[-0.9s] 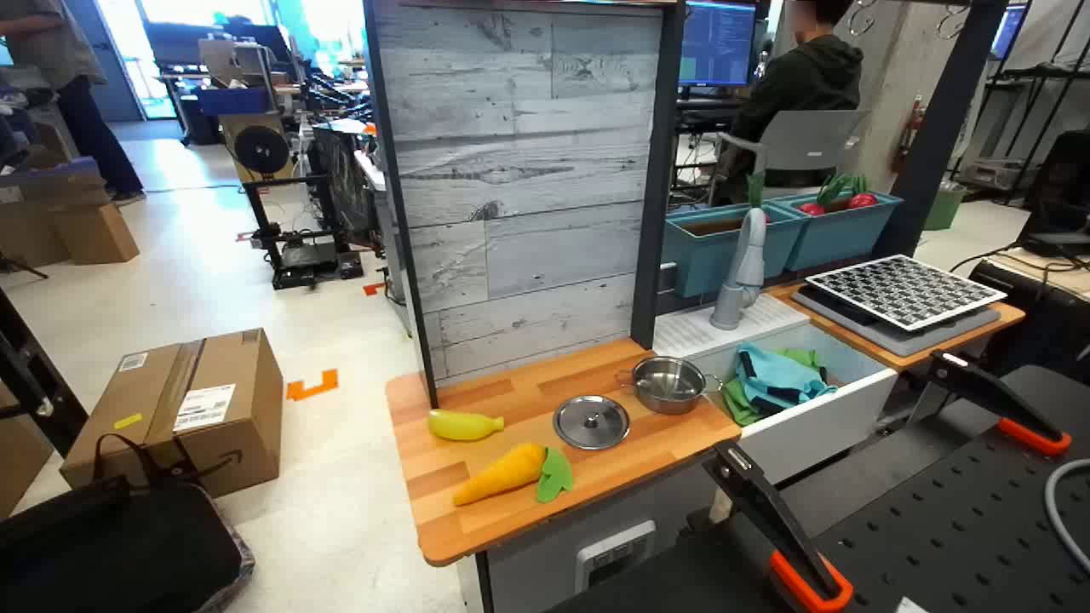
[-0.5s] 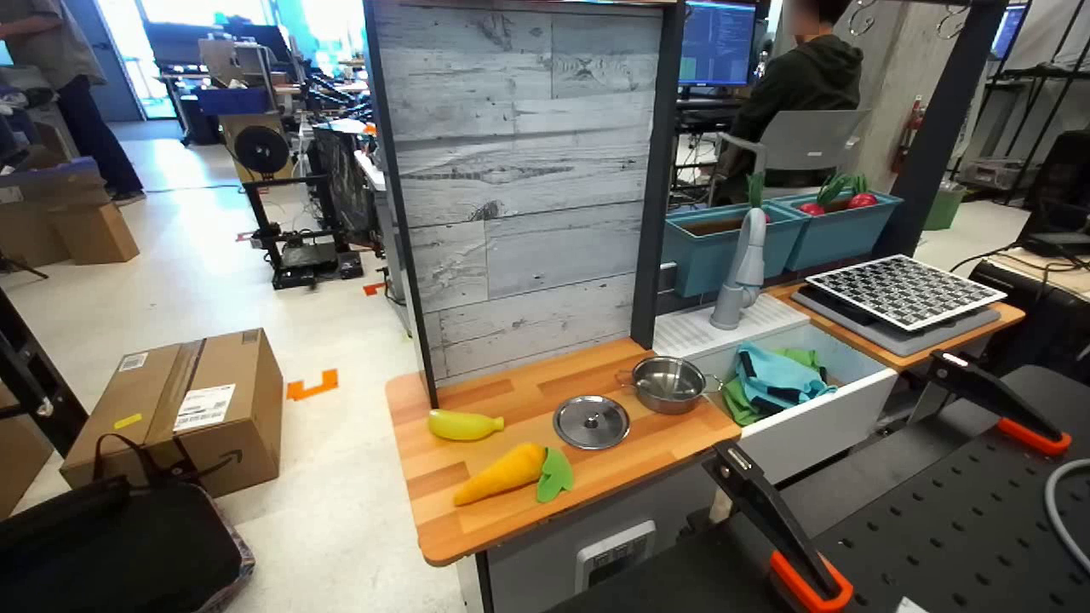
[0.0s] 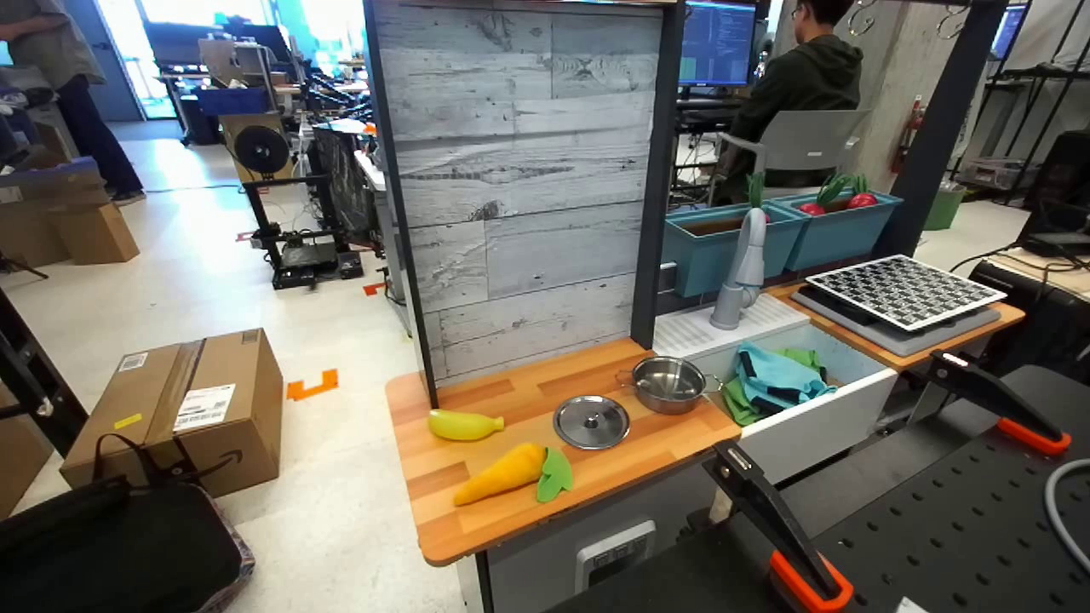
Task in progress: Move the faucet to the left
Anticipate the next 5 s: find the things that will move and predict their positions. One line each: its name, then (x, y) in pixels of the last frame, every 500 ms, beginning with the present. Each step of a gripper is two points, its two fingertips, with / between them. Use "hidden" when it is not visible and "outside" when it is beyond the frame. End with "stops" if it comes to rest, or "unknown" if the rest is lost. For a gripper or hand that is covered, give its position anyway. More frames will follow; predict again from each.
gripper: outside (899, 136)/(818, 148) (829, 201)/(758, 200) (805, 222)/(739, 217) (800, 240)/(737, 234) (769, 255)/(742, 252) (760, 256)/(743, 254) (755, 253)/(738, 251) (727, 237)/(684, 229) (743, 234)/(683, 223) (751, 235)/(689, 225)

